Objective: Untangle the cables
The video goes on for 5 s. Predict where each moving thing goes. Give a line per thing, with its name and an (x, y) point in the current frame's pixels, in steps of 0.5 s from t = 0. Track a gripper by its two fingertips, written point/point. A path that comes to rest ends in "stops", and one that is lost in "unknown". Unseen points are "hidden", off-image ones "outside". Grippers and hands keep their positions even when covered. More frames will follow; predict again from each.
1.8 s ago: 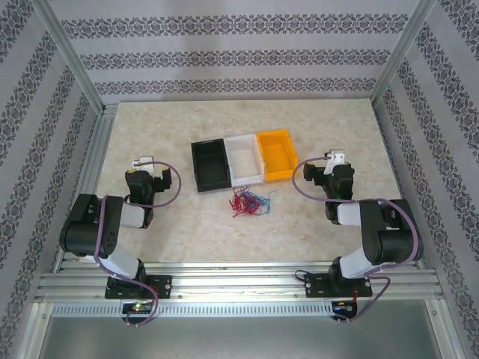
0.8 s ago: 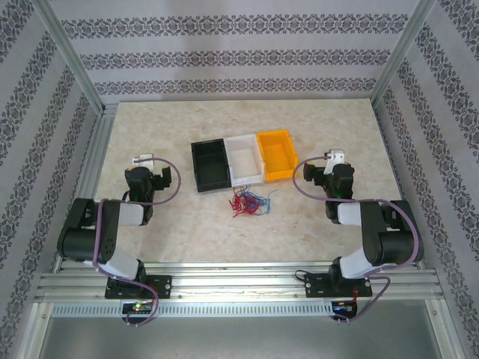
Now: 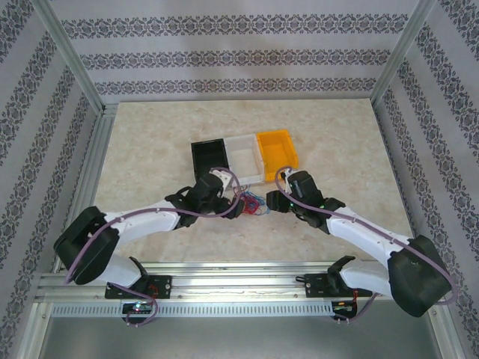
blue cable: (258, 202) (258, 203) (257, 204) (266, 197) (278, 189) (277, 191) (268, 199) (258, 208) (259, 208) (263, 206) (291, 194)
blue cable: (254, 201) (253, 202) (253, 203) (246, 201) (238, 200) (235, 199) stops
black cable: (244, 197) (244, 198) (244, 199) (238, 199) (230, 199) (227, 199) stops
black cable: (245, 201) (244, 202) (243, 203) (236, 202) (228, 201) (224, 201) stops
red cable: (248, 206) (247, 206) (246, 206) (238, 205) (229, 204) (225, 203) stops
red cable: (239, 203) (238, 203) (238, 203) (231, 203) (223, 202) stops
robot's left gripper: (219, 193)/(240, 203) (229, 203)/(243, 211) (233, 208)/(238, 211) (231, 206)/(234, 207) (216, 210)/(218, 211) (205, 209)/(207, 210) (209, 208)/(210, 209) stops
robot's right gripper: (269, 197)/(280, 196) (269, 197)/(278, 198) (265, 194)/(270, 194) (289, 177)/(289, 178) (352, 158)/(353, 158) (377, 166)/(378, 166) (309, 201)/(309, 201) (266, 204)/(271, 204) (252, 202)/(262, 202) (271, 193)/(271, 193) (337, 171)/(337, 171)

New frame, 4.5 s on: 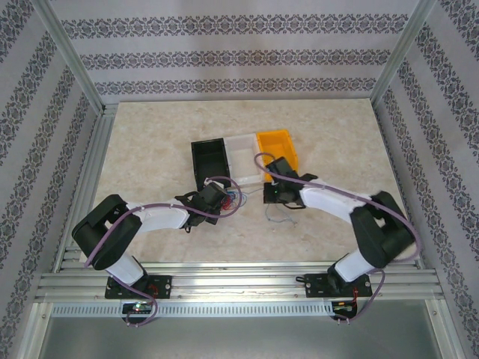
blue cable: (263, 206) (291, 194) (335, 184) (354, 175) (309, 162) (299, 149) (299, 137) (290, 143) (281, 150) (278, 155) (277, 156)
blue cable: (234, 197) (235, 196) (235, 194) (239, 198) (247, 204) stops
black cable: (227, 198) (226, 197) (226, 197) (230, 198) (237, 201) stops
black cable: (225, 200) (225, 200) (225, 199) (228, 200) (235, 204) stops
red cable: (225, 203) (225, 201) (225, 200) (229, 202) (236, 206) stops
robot's left gripper: (210, 208)/(211, 209) (209, 208)/(211, 208) (209, 208)/(210, 208) (212, 208)/(213, 209) (223, 214)/(224, 215) (224, 212)/(225, 213) stops
robot's right gripper: (270, 194)/(271, 194) (336, 171)/(337, 171) (380, 167)/(381, 167) (366, 145)/(367, 146) (305, 135)/(305, 136) (305, 121)/(305, 121) (312, 104)/(313, 104) (295, 113)/(296, 113) (283, 125)/(283, 125) (272, 129)/(280, 132) (276, 122)/(291, 126)

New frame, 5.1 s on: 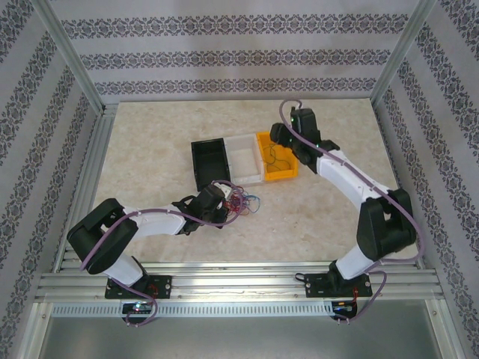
blue cable: (247, 203) (247, 203) (246, 202) (263, 195) (301, 181) (319, 168) (302, 151) (277, 140) (275, 147) stops
robot's right gripper: (275, 130)/(289, 133) (255, 194)/(266, 193) (256, 201)/(264, 199) (267, 198)/(267, 197) (322, 190)/(322, 190) (339, 182)/(340, 182) (315, 157)/(316, 157) (287, 146)/(295, 149) (258, 175)/(268, 175) (244, 202)/(253, 200) (247, 200)/(256, 198)

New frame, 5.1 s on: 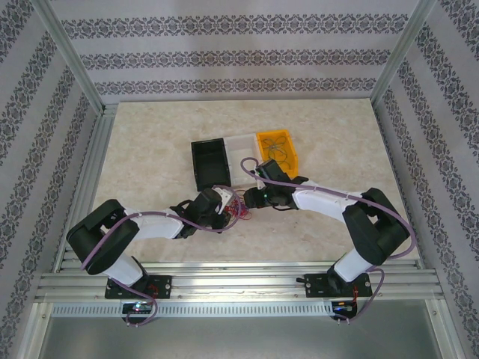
black bin: (211, 164) (211, 164) (211, 164) (211, 164) (217, 164) (226, 163) (230, 163) (230, 163) (231, 166) (232, 168) (231, 162)
white bin: (244, 159) (244, 159) (244, 159) (244, 159) (249, 158) (257, 156) (260, 155) stops
yellow bin: (277, 155) (277, 155) (277, 155) (277, 155) (281, 152) (289, 148) (292, 147) stops
blue cable: (278, 153) (278, 153) (278, 153) (278, 153) (283, 150) (290, 147) (293, 145) hidden hidden (293, 144) (294, 145)
blue cable: (275, 150) (275, 150) (275, 150) (275, 150) (279, 148) (285, 144) (288, 143) hidden hidden (289, 143) (291, 143)
black cable: (240, 201) (243, 199) (260, 190) (322, 176) (329, 159) (294, 140) (266, 133) (255, 145) (260, 159) (263, 162) hidden
black cable: (237, 204) (235, 204) (229, 202) (207, 198) (205, 198) (217, 199) (221, 200) (222, 201) (224, 204) stops
red cable: (239, 207) (239, 206) (231, 203) (210, 199) (208, 198) (221, 199) (226, 200) (227, 201) (229, 205) stops
red cable: (228, 203) (227, 203) (222, 202) (203, 197) (200, 195) (210, 197) (213, 197) (213, 198) (216, 201) stops
robot's left gripper: (226, 215)/(228, 216) (226, 215)/(227, 216) (216, 210)/(217, 211) (195, 208)/(196, 208) (183, 206)/(185, 205) (212, 209)/(213, 210) (211, 209)/(212, 209) (210, 208)/(212, 209) (214, 213)/(216, 214) stops
robot's right gripper: (247, 200)/(256, 199) (251, 200)/(252, 200) (307, 177)/(308, 177) (368, 185)/(368, 185) (364, 178)/(364, 178) (332, 120)/(332, 120) (283, 102)/(283, 102) (269, 114)/(270, 114) (258, 140)/(270, 141) (252, 168)/(264, 167) (248, 170)/(255, 170)

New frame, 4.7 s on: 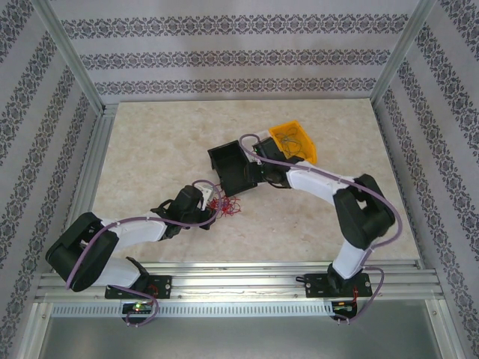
black bin: (232, 168) (231, 159) (230, 154) stops
black cable: (225, 205) (221, 205) (222, 205) (234, 202) (236, 202) (235, 202) (235, 202) (235, 202) (238, 202) (248, 199) (258, 196)
red cable: (230, 206) (225, 207) (227, 207) (238, 204) (240, 203) (240, 203) (240, 203) (239, 203) (242, 203) (251, 201) (261, 199)
red cable: (217, 202) (212, 203) (214, 203) (225, 199) (228, 198) (228, 198) (228, 198) (228, 198) (228, 197) (229, 194) (229, 191)
robot's left gripper: (214, 213)/(215, 214) (212, 214)/(213, 215) (207, 217)/(208, 218) (224, 210)/(225, 210) (226, 210)/(227, 210) (226, 210)/(227, 210) (226, 210)/(227, 210) (226, 210)/(227, 210) (226, 210)/(227, 210) (225, 209)/(227, 210) (223, 201)/(224, 201)
robot's right gripper: (249, 172)/(261, 171) (246, 165)/(252, 165) (240, 161)/(250, 163) (252, 161)/(267, 162) (249, 193)/(259, 191) (245, 200)/(250, 199) (244, 196)/(250, 195) (243, 203)/(249, 202) (241, 204)/(247, 203) (250, 196)/(250, 196) (288, 191)/(288, 191)

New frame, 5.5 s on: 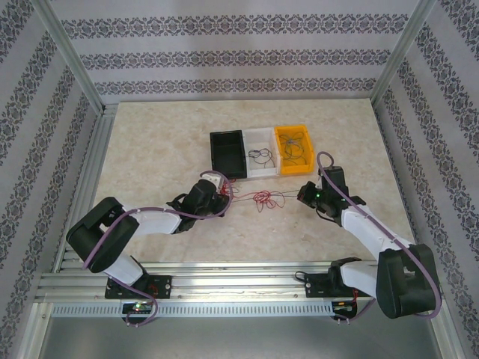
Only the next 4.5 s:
black cable: (266, 195) (266, 197) (266, 199) (260, 199) (261, 202) (257, 206) (257, 205) (258, 206) (260, 207) (268, 198)
red cable: (228, 189) (222, 191) (221, 191) (223, 191) (225, 195) (234, 197) (234, 198) (234, 203) (236, 209) (231, 211)
robot's left gripper: (223, 198)/(226, 199) (205, 203)/(216, 205) (202, 201)/(216, 203) (210, 186)/(225, 189) (222, 193)/(222, 193) (234, 187)/(244, 191) (246, 185)/(257, 191) (249, 195)/(258, 202) (250, 201)/(256, 205) (244, 201)/(244, 202)
robot's right gripper: (301, 193)/(301, 193) (311, 193)/(311, 193) (314, 196)/(315, 196) (307, 195)/(308, 195) (302, 192)/(303, 192) (287, 193)/(287, 193) (284, 193)/(284, 193) (283, 193)/(284, 193) (284, 191)/(285, 191) (304, 182)/(304, 183)

